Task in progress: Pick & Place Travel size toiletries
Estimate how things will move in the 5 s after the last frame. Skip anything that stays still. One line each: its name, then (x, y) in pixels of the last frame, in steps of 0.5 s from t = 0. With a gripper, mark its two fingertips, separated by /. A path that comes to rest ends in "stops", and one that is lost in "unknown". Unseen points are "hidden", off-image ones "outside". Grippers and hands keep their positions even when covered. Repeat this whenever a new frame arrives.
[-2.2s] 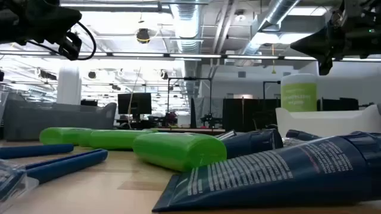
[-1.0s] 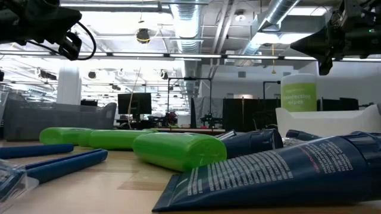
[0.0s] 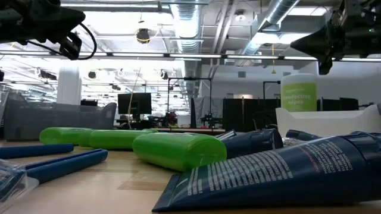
robot's left gripper: (85, 17)/(85, 16) outside outside outside (149, 52)/(157, 37) (116, 104)/(135, 98) (104, 123)/(122, 122) (94, 127)/(110, 127) (91, 134)/(107, 135) (85, 144)/(101, 145) (85, 145)/(98, 145)

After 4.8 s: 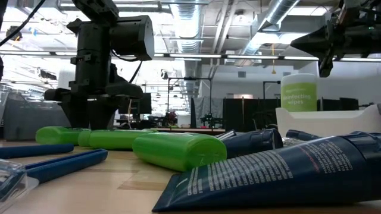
green toiletry bottle: (66, 136) (73, 134) (95, 112) (89, 32) (27, 10) hidden hidden hidden hidden hidden hidden
green toiletry bottle: (117, 139) (119, 139) (131, 140) (135, 140) stops
robot's left gripper: (86, 145)/(98, 145) (88, 144)/(101, 144) (118, 125)/(132, 121) (119, 54)/(130, 42) (32, 19)/outside outside outside outside outside (85, 57)/(85, 33) (127, 92)/(117, 76)

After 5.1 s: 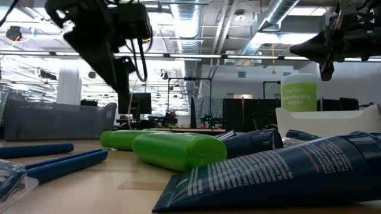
green toiletry bottle: (135, 140) (135, 140) (135, 140) (135, 140) (145, 140) (158, 140) (160, 140) (157, 140) (159, 140) (129, 106) (89, 60)
robot's left gripper: (127, 100)/(114, 86) (127, 124)/(113, 115) (123, 134)/(110, 131) (121, 140)/(109, 138) (118, 142)/(110, 140) (135, 135)/(120, 134) (150, 130)/(132, 129) (146, 146)/(127, 146) (139, 146)/(132, 145) (128, 112)/(122, 108) (73, 61)/(69, 51)

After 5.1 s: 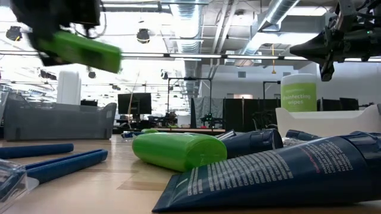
robot's left gripper: (50, 50)/(46, 38) outside outside outside outside (50, 30)/(53, 2) (143, 71)/(150, 58) (150, 107)/(163, 107) (145, 115)/(162, 113) (144, 124)/(160, 122) (143, 129)/(160, 128)

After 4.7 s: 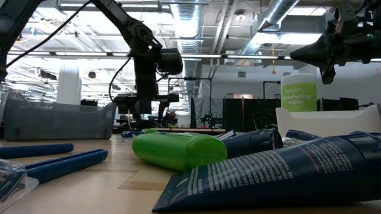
green toiletry bottle: (150, 133) (150, 133) (149, 133) (146, 133) (154, 133) (154, 133) (154, 133) (154, 133) (155, 133) (157, 126) (154, 131)
robot's left gripper: (143, 128)/(160, 127) (139, 134)/(154, 132) (141, 135)/(153, 133) (147, 134)/(152, 133) (158, 132)/(163, 131) (167, 116)/(167, 116) (162, 120)/(177, 116) (159, 138)/(174, 136) (161, 139)/(169, 138) (164, 130)/(172, 128) (175, 83)/(177, 82)

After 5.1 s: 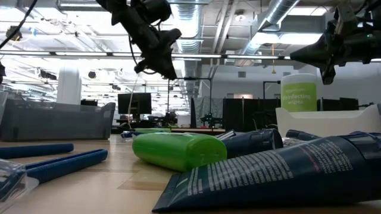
green toiletry bottle: (153, 133) (153, 133) (153, 133) (153, 133) (153, 133) (153, 133) (154, 128) (153, 109) (133, 55) (49, 3) (0, 2)
robot's left gripper: (175, 80)/(176, 79) (173, 108)/(178, 106) (166, 122)/(174, 121) (164, 125)/(170, 125) (164, 133)/(170, 133) (163, 139)/(166, 139) (163, 139)/(166, 139) (169, 112)/(173, 111) (148, 61)/(150, 55) (61, 20)/(62, 4) outside
robot's right gripper: (290, 56)/(290, 56) (290, 58)/(290, 58) (290, 58)/(290, 58) (290, 58)/(290, 58) (290, 58)/(290, 58) (290, 58)/(290, 58) (290, 58)/(290, 58) (290, 58)/(290, 58) (290, 59)/(290, 59) (290, 62)/(290, 62) (290, 64)/(290, 64)

